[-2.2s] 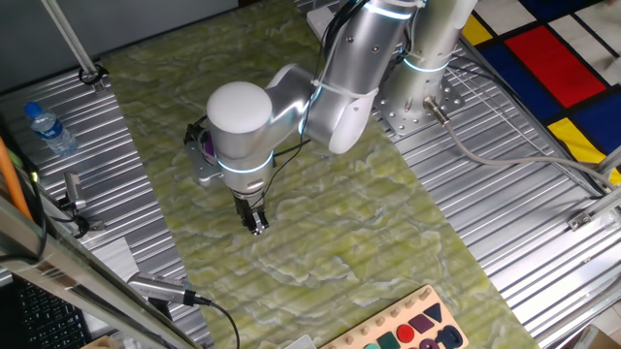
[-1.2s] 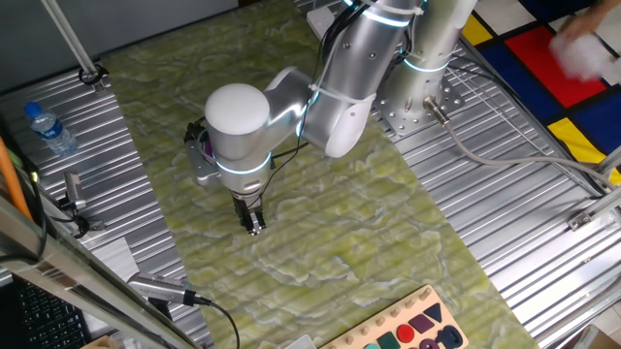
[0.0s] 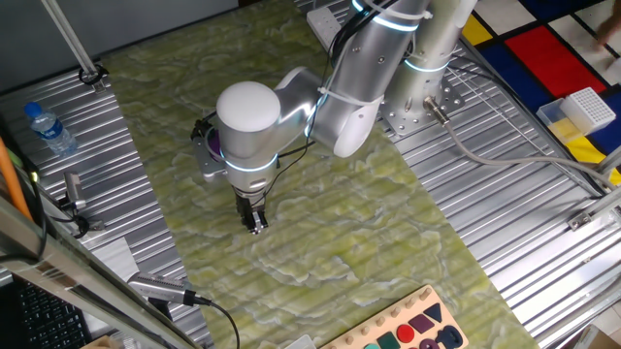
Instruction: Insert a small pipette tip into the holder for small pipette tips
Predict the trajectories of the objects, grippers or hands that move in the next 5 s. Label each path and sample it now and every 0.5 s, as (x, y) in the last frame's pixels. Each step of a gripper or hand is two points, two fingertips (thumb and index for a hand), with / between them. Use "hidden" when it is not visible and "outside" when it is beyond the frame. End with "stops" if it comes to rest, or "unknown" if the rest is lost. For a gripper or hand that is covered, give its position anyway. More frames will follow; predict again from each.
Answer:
pale blue plastic box: hidden (617, 77) (616, 84) (614, 89) stops
human hand: (597, 39)/(596, 49) (611, 56)/(608, 65) (609, 62)/(605, 71) (606, 66)/(603, 77) outside outside outside outside outside outside outside

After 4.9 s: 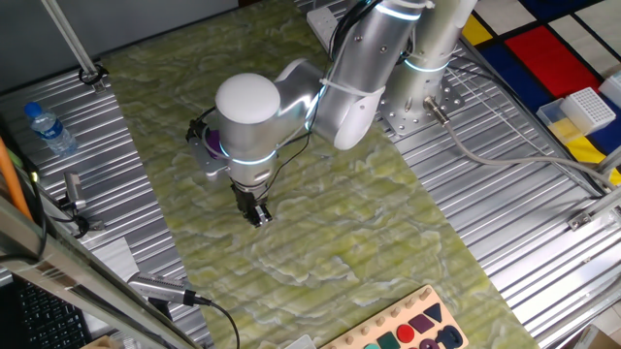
small pipette tip: (258, 234) (259, 234) (260, 231) (258, 230) (257, 231) (255, 230) (254, 229) (250, 225) (241, 208) (236, 178) (233, 157)
gripper: (251, 221)/(251, 221) (254, 224)/(249, 219) (256, 223)/(250, 218) (259, 226)/(252, 222) (259, 227)/(253, 222) (258, 227)/(253, 224) (256, 225)/(256, 224) (251, 216)/(250, 216) (243, 199)/(242, 199) (237, 176)/(236, 175) (233, 156)/(232, 156)

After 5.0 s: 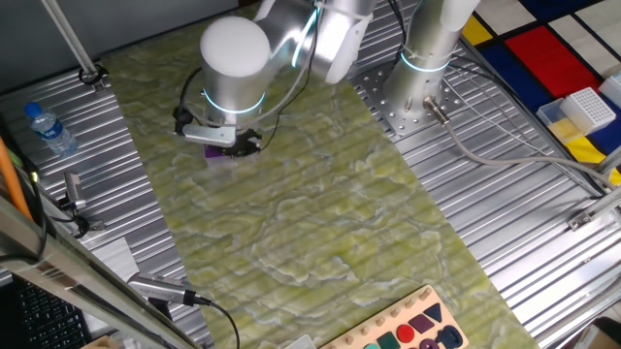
small pipette tip: (233, 157) (235, 144) hidden hidden hidden hidden hidden hidden hidden hidden hidden
gripper: (233, 156)/(232, 156) (235, 137)/(234, 137) (236, 127)/(235, 127) (236, 127)/(235, 127) (239, 126)/(238, 127) (244, 126)/(243, 126) stops

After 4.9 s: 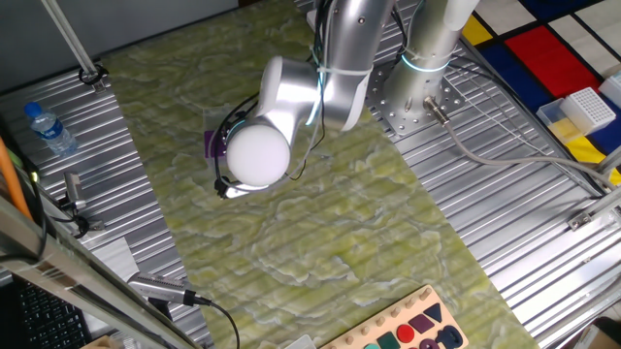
gripper: (246, 131)/(245, 131) (246, 132)/(245, 132) (245, 133)/(244, 133) (245, 134)/(244, 135) (245, 136)/(244, 136) (244, 138)/(243, 138) (245, 138)/(242, 138) (248, 138)/(241, 138) (249, 150)/(249, 150) (264, 174)/(264, 174) (277, 201)/(277, 201)

